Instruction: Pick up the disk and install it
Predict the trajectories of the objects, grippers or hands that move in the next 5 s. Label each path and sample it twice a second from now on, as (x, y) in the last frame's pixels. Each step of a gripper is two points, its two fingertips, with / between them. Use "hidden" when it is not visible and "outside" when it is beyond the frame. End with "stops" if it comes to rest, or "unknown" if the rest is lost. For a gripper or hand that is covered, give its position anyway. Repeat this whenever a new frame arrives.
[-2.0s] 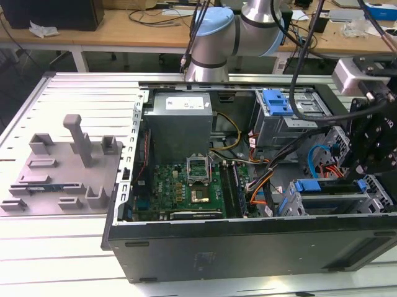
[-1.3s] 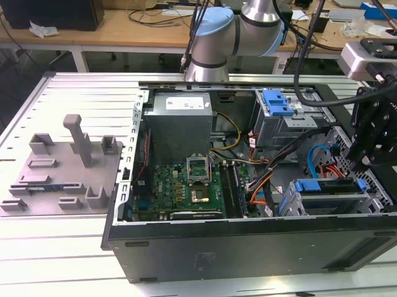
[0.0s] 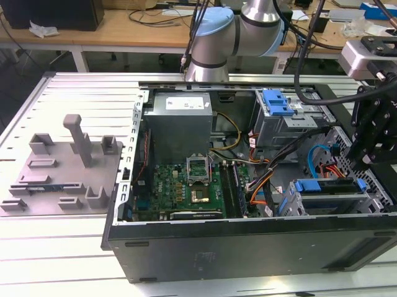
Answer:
gripper: (354, 157)/(359, 168) (354, 156)/(359, 167) (351, 143)/(356, 152) (349, 142)/(355, 150) (346, 139)/(352, 147) (343, 141)/(350, 148) (337, 140)/(345, 147) (336, 142)/(344, 148) (336, 143)/(343, 149) (335, 143)/(343, 149) (332, 139)/(339, 144)

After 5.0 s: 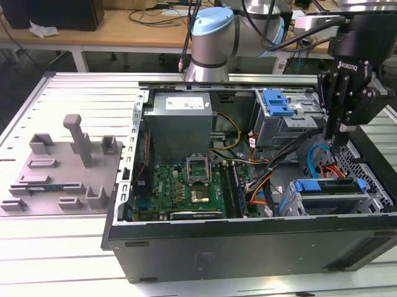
gripper: (332, 139)/(339, 144) (332, 140)/(340, 145) (334, 142)/(341, 148) (334, 144)/(342, 149) (334, 145)/(342, 151) (334, 146)/(342, 152) (336, 148)/(340, 151) (337, 150)/(338, 151) (337, 151)/(337, 151) (335, 149)/(340, 153) (334, 149)/(340, 153)

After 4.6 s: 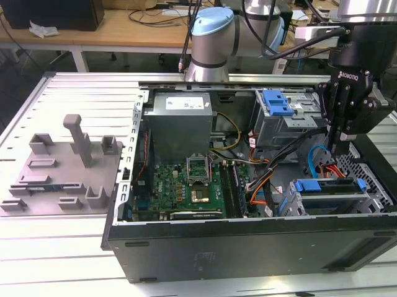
gripper: (335, 149)/(340, 153) (335, 149)/(340, 153) (336, 151)/(341, 155) (337, 152)/(342, 156) (336, 152)/(341, 156) (338, 154)/(340, 155) (337, 153)/(339, 155) (337, 154)/(339, 156) (340, 161)/(342, 163) (343, 167)/(345, 169) (342, 171)/(344, 173)

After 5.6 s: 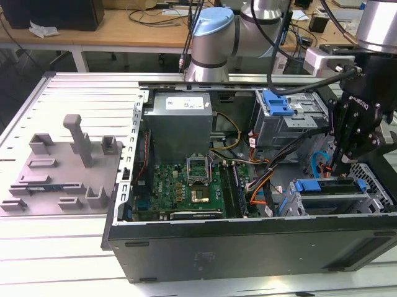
gripper: (338, 168)/(340, 171) (337, 166)/(339, 169) (337, 167)/(339, 170) (337, 170)/(338, 173) (337, 172)/(338, 175) (337, 173)/(339, 176) (337, 174)/(339, 177) (337, 174)/(339, 178) stops

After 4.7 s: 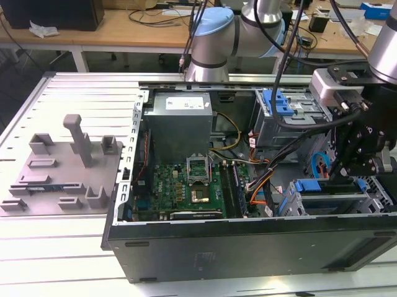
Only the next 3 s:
gripper: (337, 176)/(338, 179) (336, 177)/(338, 181) (335, 178)/(337, 181) (335, 179)/(337, 182) (338, 171)/(341, 179) (342, 161)/(346, 168) (342, 154)/(346, 159)

